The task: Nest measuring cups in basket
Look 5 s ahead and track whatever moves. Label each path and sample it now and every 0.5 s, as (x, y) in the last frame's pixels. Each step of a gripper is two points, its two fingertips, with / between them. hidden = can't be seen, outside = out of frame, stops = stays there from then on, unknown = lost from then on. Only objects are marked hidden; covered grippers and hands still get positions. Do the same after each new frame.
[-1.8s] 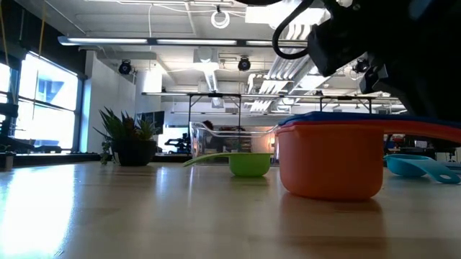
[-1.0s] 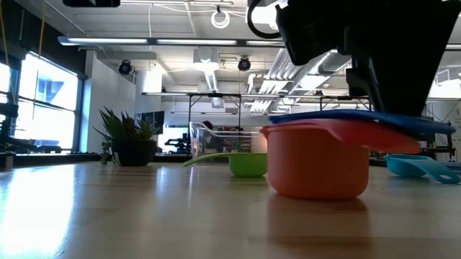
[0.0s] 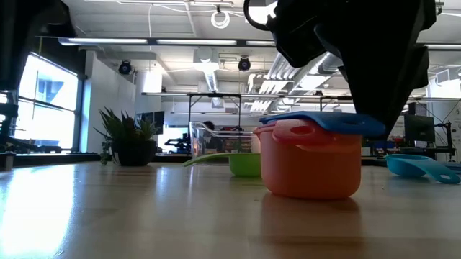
orange measuring cup: (310, 161) (310, 161) (306, 161) (300, 160) stops
red measuring cup: (309, 150) (309, 150) (304, 150) (298, 150) stops
dark blue measuring cup: (318, 140) (314, 140) (305, 141) (298, 141) stops
robot's left gripper: outside outside outside (42, 40)/(41, 36) outside outside outside outside outside outside outside
robot's right gripper: (371, 134)/(375, 140) (366, 131)/(371, 137) (356, 130)/(362, 137) (352, 126)/(360, 133) (280, 34)/(290, 45) outside outside outside outside outside outside/(272, 1)

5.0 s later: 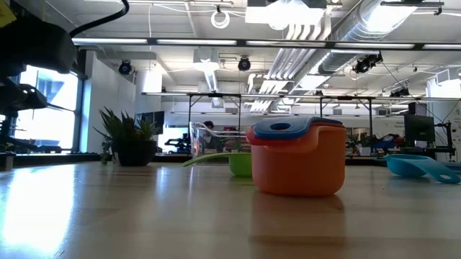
orange measuring cup: (298, 160) (298, 160) (298, 160) (298, 160) (298, 160) (298, 160) (298, 160) (281, 159) (262, 158) stops
red measuring cup: (295, 150) (295, 150) (295, 150) (295, 150) (295, 150) (295, 150) (295, 150) (276, 150) (257, 150) stops
dark blue measuring cup: (296, 142) (296, 142) (296, 142) (296, 142) (296, 142) (296, 142) (296, 142) (276, 142) (255, 143) stops
yellow measuring cup: hidden (13, 121) (63, 73) (100, 62) (119, 72) (124, 75) (126, 76) (123, 75) (124, 74) (138, 59) (174, 31)
robot's left gripper: outside outside (88, 84)/(88, 84) (126, 84)/(126, 84) (141, 89)/(141, 89) (145, 90)/(145, 90) (145, 91)/(145, 91) (142, 90)/(142, 90) (142, 90)/(142, 90) (153, 79)/(153, 79) (189, 42)/(189, 42)
robot's right gripper: outside/(272, 1) (310, 22)/(316, 25) (297, 36)/(300, 37) (347, 71)/(350, 71) (362, 93)/(366, 97) (363, 100)/(369, 108) (348, 156)/(357, 165) (306, 148)/(317, 158) (254, 133)/(265, 143) (305, 100)/(314, 105) (310, 44)/(314, 45)

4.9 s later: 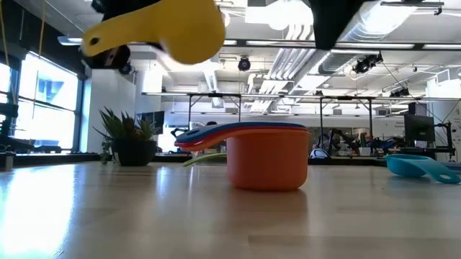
yellow measuring cup: (167, 30) (200, 36) (223, 48) (232, 68) (241, 87) (247, 84) (253, 81) (256, 80) (251, 95) (253, 127) (253, 137)
robot's left gripper: (179, 51)/(179, 51) (201, 40)/(201, 40) (232, 65)/(232, 65) (246, 91)/(246, 91) (233, 103)/(233, 102) (237, 104)/(240, 102) (237, 105)/(240, 103) (247, 100)/(249, 98) (241, 105)/(244, 102) (236, 109)/(246, 100) (225, 113)/(235, 103)
robot's right gripper: (321, 50)/(325, 51) (280, 38)/(284, 38) (278, 45)/(282, 45) stops

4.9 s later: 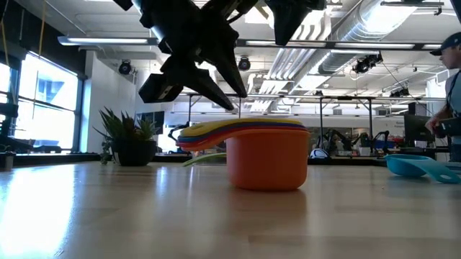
robot's left gripper: (234, 109)/(244, 99) (184, 102)/(190, 95) (154, 81)/(155, 77) (151, 77)/(151, 74) (176, 76)/(178, 71) (203, 80)/(208, 72) (217, 117)/(223, 110) (230, 138)/(236, 132) (235, 148)/(242, 142) (235, 161)/(242, 156) (236, 163)/(239, 161)
robot's right gripper: (279, 45)/(283, 45) (278, 42)/(283, 43) (282, 25)/(288, 27) (313, 30)/(321, 32) (379, 58)/(390, 59) (374, 50)/(383, 51) (360, 44)/(367, 45) (357, 46)/(364, 47) stops

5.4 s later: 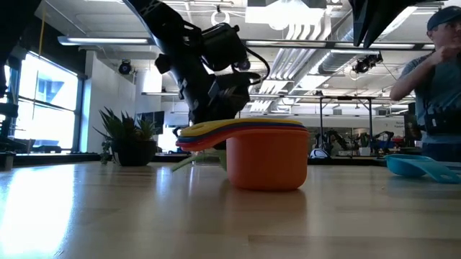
green measuring cup: (229, 160) (225, 96) (229, 75) (232, 54) (244, 70) (254, 95) (255, 105) (254, 118) (254, 130) stops
robot's left gripper: (237, 160)/(238, 159) (235, 106)/(236, 105) (227, 75)/(228, 74) (228, 75)/(229, 73) (242, 90)/(244, 89) (249, 117)/(251, 115) (247, 121)/(252, 116) (244, 124)/(255, 114) (246, 110)/(255, 99) (234, 81)/(240, 71) (200, 40)/(202, 31)
robot's right gripper: (357, 46)/(364, 47) (357, 47)/(364, 48) (358, 54)/(365, 54) (354, 55)/(360, 55) (351, 55)/(356, 55) (349, 55)/(354, 55) (349, 54)/(354, 55) (349, 54)/(354, 55) (351, 55)/(356, 55) (359, 47)/(365, 49) (393, 42)/(401, 43)

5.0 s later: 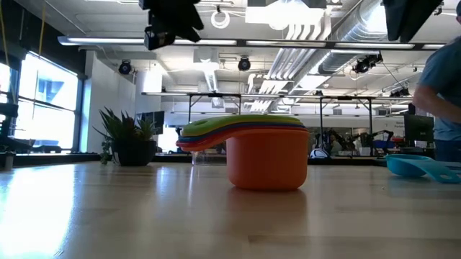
turquoise measuring cup: (419, 167) (419, 167) (419, 167) (419, 167) (417, 167) (403, 160) (363, 121) (329, 80) (314, 64) (305, 61) (296, 52)
robot's left gripper: (200, 40)/(202, 31) (165, 29)/(165, 20) (154, 31)/(153, 25) (161, 40)/(162, 35) (163, 51)/(165, 47) (163, 54)/(165, 50) (150, 59)/(151, 56) (129, 75)/(127, 71) (133, 82)/(130, 76) (163, 86)/(160, 78) (192, 132)/(192, 124)
robot's right gripper: (393, 42)/(401, 43) (382, 75)/(399, 73) (381, 109)/(394, 105) (385, 147)/(397, 144) (387, 166)/(396, 163) (393, 164)/(394, 164) (342, 119)/(342, 119) (308, 62)/(308, 62) (301, 56)/(301, 56) (296, 59)/(296, 59) (282, 36)/(282, 36)

